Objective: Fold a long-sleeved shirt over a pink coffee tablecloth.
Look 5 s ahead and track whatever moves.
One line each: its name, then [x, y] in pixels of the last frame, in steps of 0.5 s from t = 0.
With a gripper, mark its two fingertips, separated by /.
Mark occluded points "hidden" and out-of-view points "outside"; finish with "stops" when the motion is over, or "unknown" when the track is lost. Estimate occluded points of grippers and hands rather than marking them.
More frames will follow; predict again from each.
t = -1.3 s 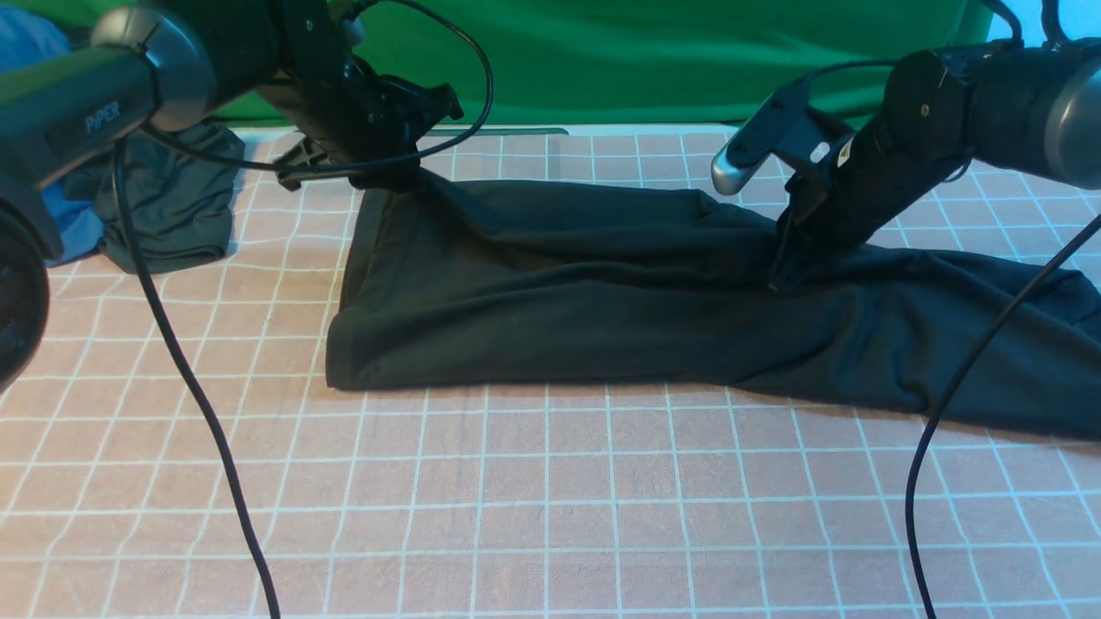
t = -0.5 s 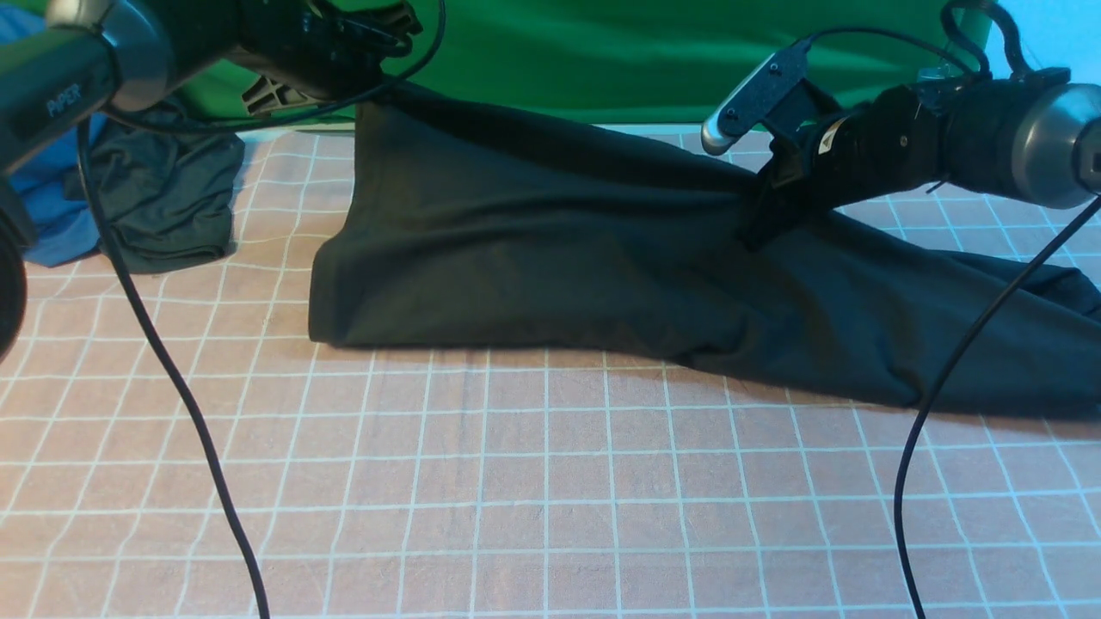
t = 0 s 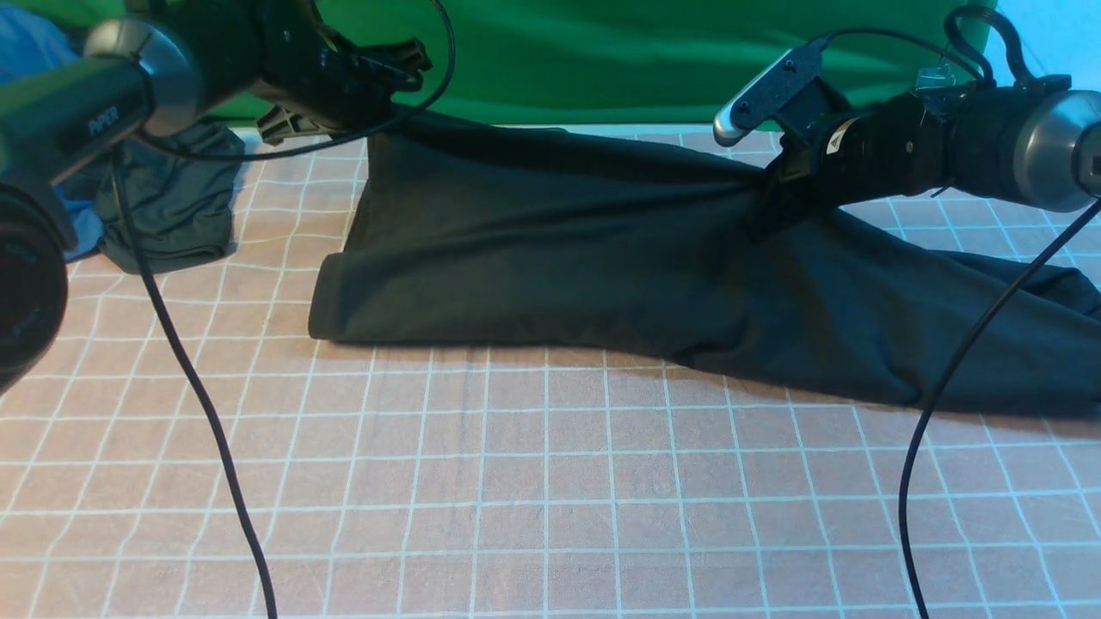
dark long-sleeved shirt: [688, 273] [676, 281] [664, 290] [652, 298] [640, 306] [628, 314] [616, 322] [603, 330] [591, 338] [579, 346] [567, 354]
robot's left gripper: [382, 114]/[386, 112] [378, 109]/[385, 107] [336, 117]/[384, 102] [331, 243]/[336, 242] [292, 306]/[373, 295] [342, 313]/[347, 313] [208, 400]/[212, 400] [122, 448]/[136, 446] [117, 417]/[160, 408] [295, 397]/[297, 396] [304, 466]/[306, 465]
robot's right gripper: [768, 184]/[772, 180] [766, 157]/[772, 152] [748, 141]/[786, 112] [870, 166]/[874, 163] [880, 177]/[884, 174] [890, 206]/[894, 203] [950, 293]/[954, 290] [996, 248]/[1000, 245] [927, 254]/[931, 253] [887, 303]/[891, 302] [881, 282]/[885, 281]

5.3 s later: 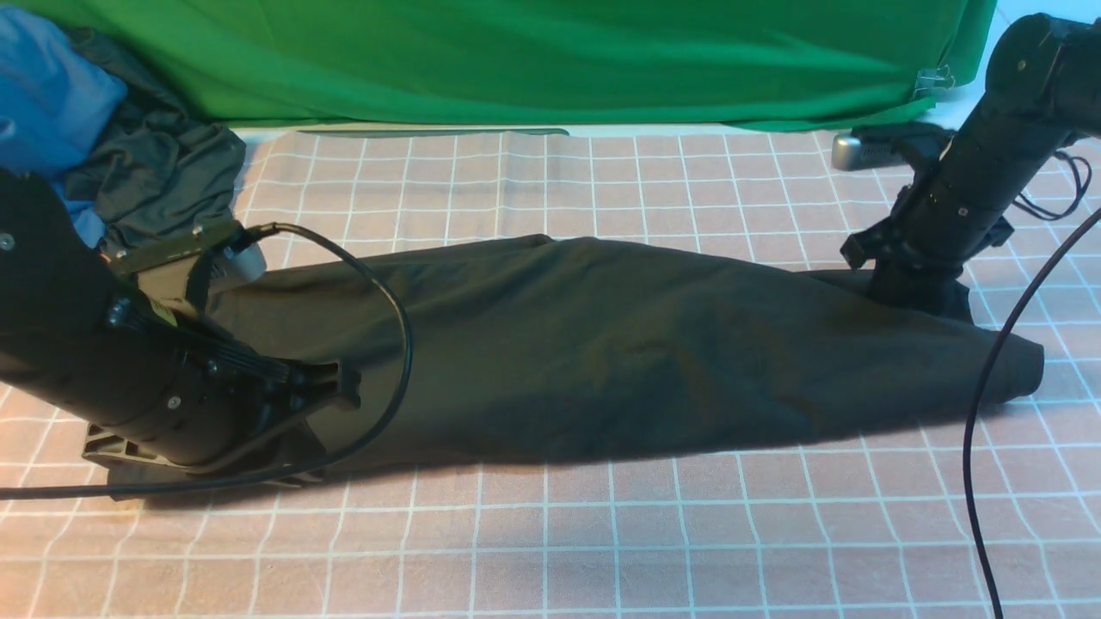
robot's left gripper: [307, 463]/[309, 462] [311, 447]/[313, 447] [314, 424]/[315, 424] [311, 418]/[313, 417] [309, 418]/[311, 418] [308, 417]/[310, 416] [308, 417]/[310, 417] [308, 417]/[310, 417] [308, 410]/[310, 409] stops
robot's right gripper: [876, 305]/[880, 305] [894, 373]/[898, 373] [879, 384]/[883, 384] [847, 249]/[864, 243] [826, 336]/[869, 322] [819, 352]/[863, 338] [854, 295]/[861, 292] [841, 263]/[865, 252] [867, 308]/[913, 288] [876, 330]/[888, 325] [888, 251]/[893, 249]

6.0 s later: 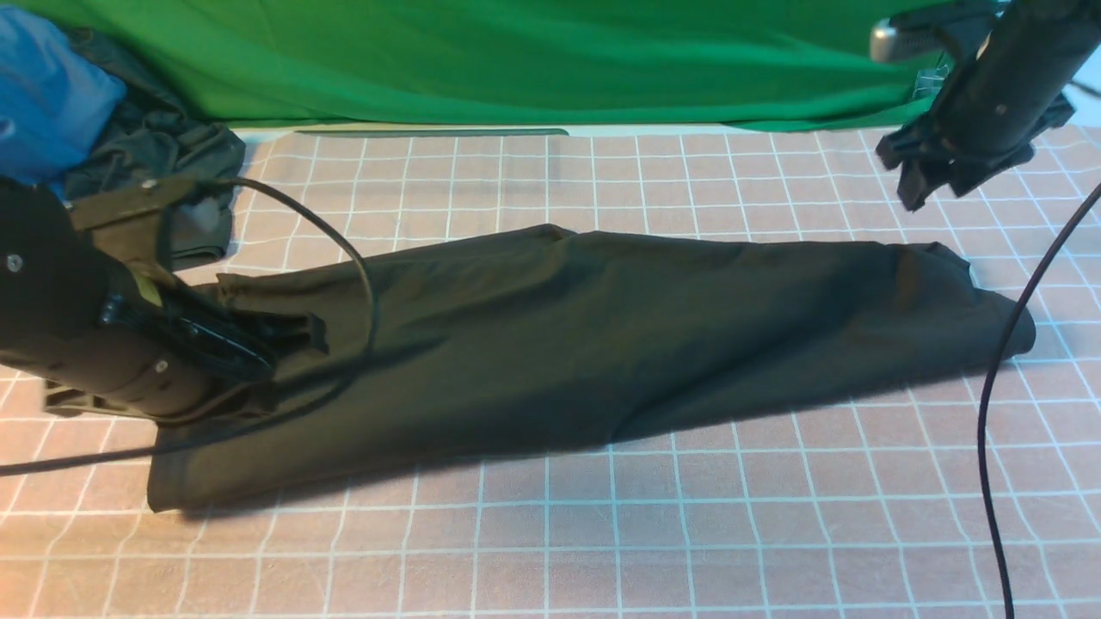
dark long-sleeved shirt: [556, 351] [556, 351] [556, 351] [556, 351] [552, 348] [539, 345] [537, 345] [537, 348] [537, 349] [537, 349] [520, 358]
robot's left gripper: [263, 397]/[265, 396] [116, 269]/[118, 267] [181, 309]/[229, 280] [220, 292]/[279, 267] [227, 268]/[233, 267] [162, 239]/[169, 238] [165, 240]/[175, 238] [111, 311]/[151, 296] [273, 368]/[274, 367] [349, 391]/[351, 391] [239, 391]/[241, 390]
robot's right gripper: [907, 198]/[953, 187] [910, 160]/[918, 159] [888, 161]/[896, 159] [883, 156]/[891, 155] [881, 155]/[892, 153] [882, 161]/[894, 159] [880, 161]/[894, 159] [876, 163]/[909, 159] stops

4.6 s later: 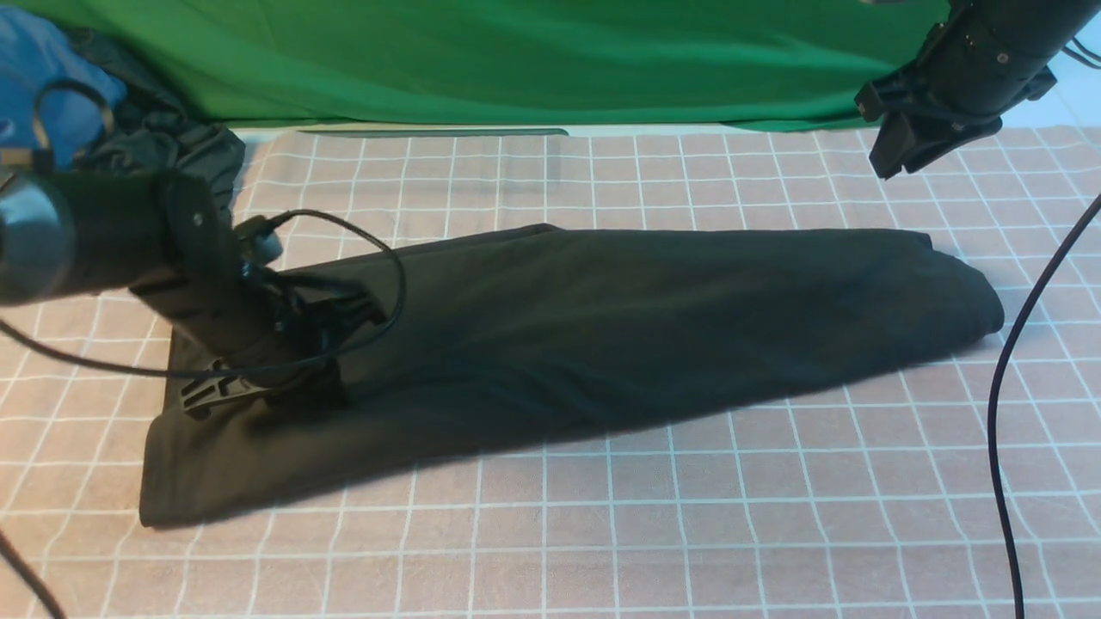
dark long-sleeved shirt: [537, 349] [516, 360] [507, 365] [507, 365] [507, 365] [635, 354] [616, 353] [551, 356] [516, 361] [503, 367] [493, 372]
robot's left gripper: [331, 402]/[332, 401] [213, 371]/[214, 370] [148, 471]/[150, 470] [127, 438]/[129, 437] [130, 438]/[132, 437] [133, 436]/[135, 435] [138, 422]/[140, 422] [174, 416]/[176, 415] stops
robot's right gripper: [879, 163]/[907, 159] [879, 163]/[906, 159] [956, 219]/[993, 214] [891, 310]/[966, 305] [889, 318]/[912, 316] [1047, 277]/[1056, 276] [995, 139]/[1005, 137] [652, 135]/[661, 133] [405, 218]/[415, 216] [325, 310]/[334, 309] [258, 363]/[313, 355]

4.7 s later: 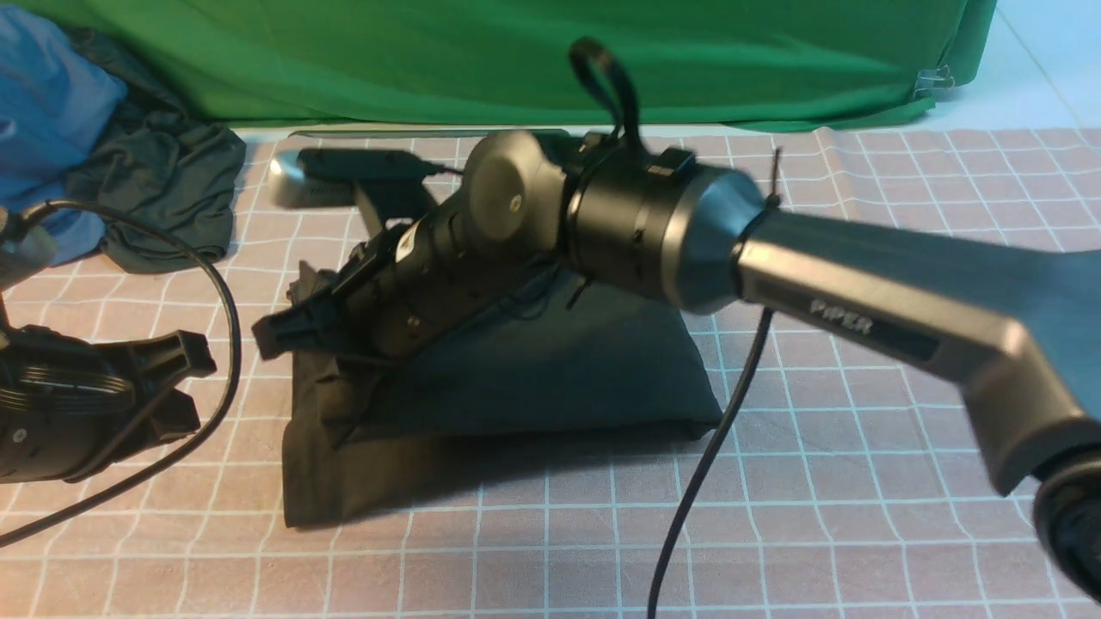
dark long-sleeved shirt: [497, 370] [490, 373] [490, 373] [490, 374] [490, 375] [490, 375] [490, 375] [490, 375] [490, 375] [490, 375] [563, 369]
robot's left gripper: [176, 414]/[178, 413] [179, 414]/[181, 413] [324, 398]/[326, 397] [347, 451]/[349, 451] [331, 450]/[332, 449] [348, 392]/[350, 391] [502, 381]/[503, 380] [447, 396]/[449, 395] [361, 289]/[362, 288] [347, 287]/[349, 286] [343, 266]/[345, 265]
robot's right gripper: [304, 348]/[314, 346] [297, 370]/[353, 352] [675, 149]/[680, 147] [697, 296]/[701, 294] [656, 392]/[660, 390] [666, 348]/[670, 346] [593, 354]/[596, 353] [692, 309]/[695, 307] [683, 342]/[734, 323] [656, 369]/[685, 360] [732, 344]/[744, 341]

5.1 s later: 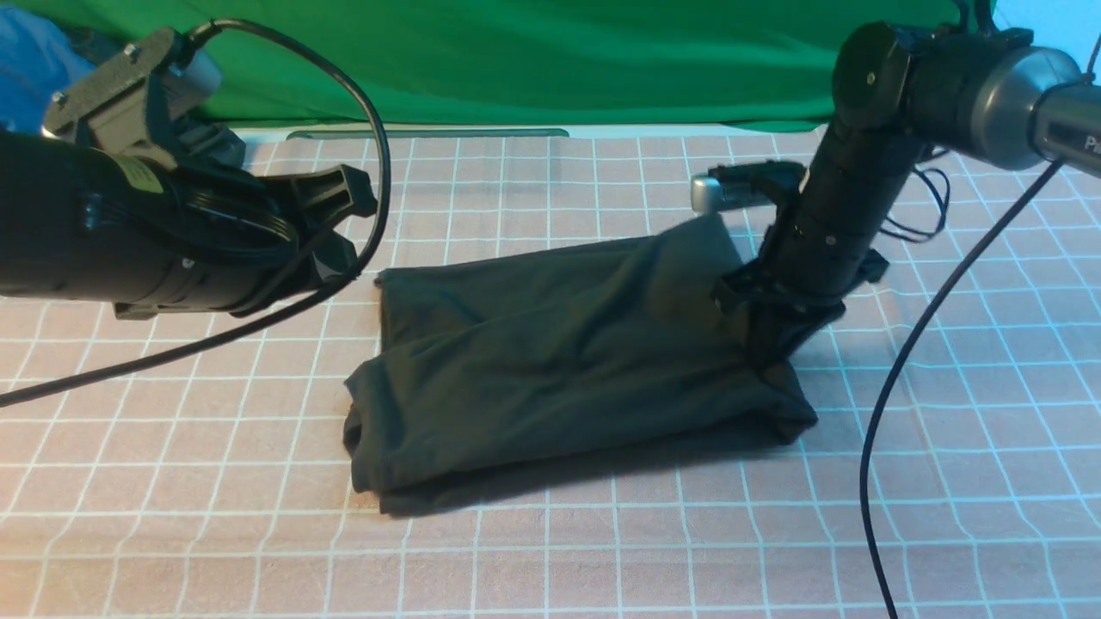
robot's left gripper: [341, 261]/[343, 261] [333, 259]/[335, 259] [229, 266]/[232, 265] [10, 368]/[12, 367] [116, 549]/[118, 549] [95, 504]/[97, 504] [12, 435]/[14, 435] [48, 531]/[50, 531] stops
robot's right gripper: [750, 352]/[762, 350] [760, 384]/[798, 377] [997, 86]/[1004, 84] outside outside outside outside outside outside outside outside

